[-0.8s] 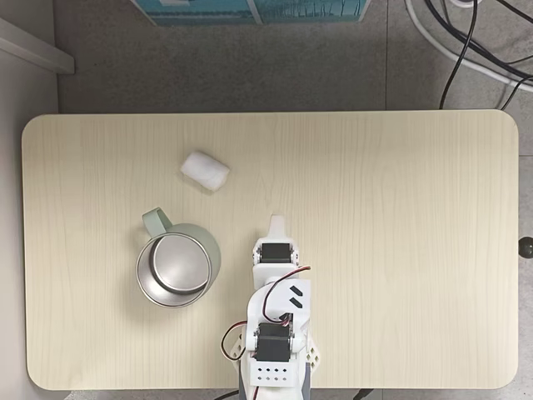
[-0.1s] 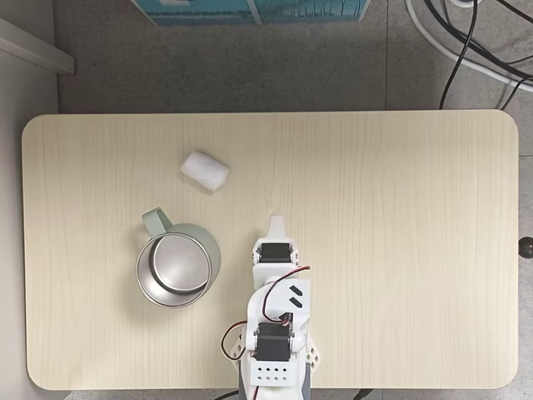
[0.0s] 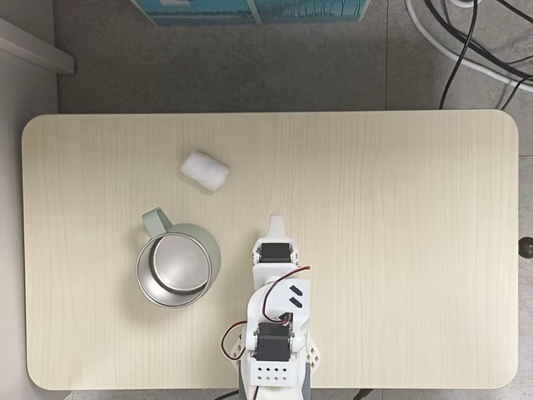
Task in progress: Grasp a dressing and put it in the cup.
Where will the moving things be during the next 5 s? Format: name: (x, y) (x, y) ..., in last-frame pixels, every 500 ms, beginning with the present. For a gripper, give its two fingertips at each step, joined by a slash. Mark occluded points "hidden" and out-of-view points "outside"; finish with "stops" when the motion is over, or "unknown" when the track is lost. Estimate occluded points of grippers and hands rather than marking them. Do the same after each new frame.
white gauze roll: (205, 171) (205, 171) (205, 171) (205, 171) (205, 171) hidden hidden hidden hidden (173, 221) (173, 244)
white robot gripper: (277, 216)/(277, 217) (278, 222)/(277, 222) (284, 182)/(279, 183) (253, 176)/(235, 178) (229, 173)/(200, 173) (220, 174)/(190, 173) (215, 173)/(188, 175) (206, 167)/(178, 171) (196, 173)/(169, 181) (188, 223)/(161, 234) (188, 246)/(160, 256)

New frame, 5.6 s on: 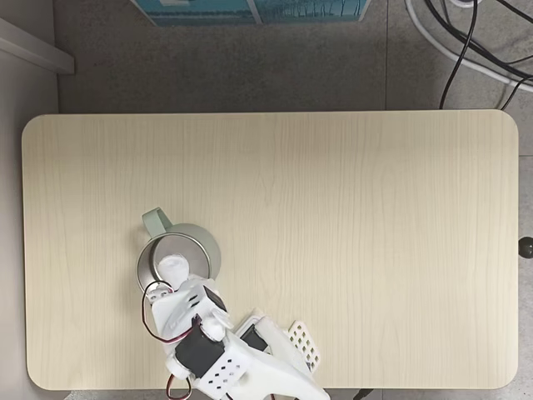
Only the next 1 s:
white gauze roll: (173, 271) (179, 274) (184, 277)
white robot gripper: (188, 273)/(160, 282) (192, 279)/(152, 293) (197, 285)/(143, 304)

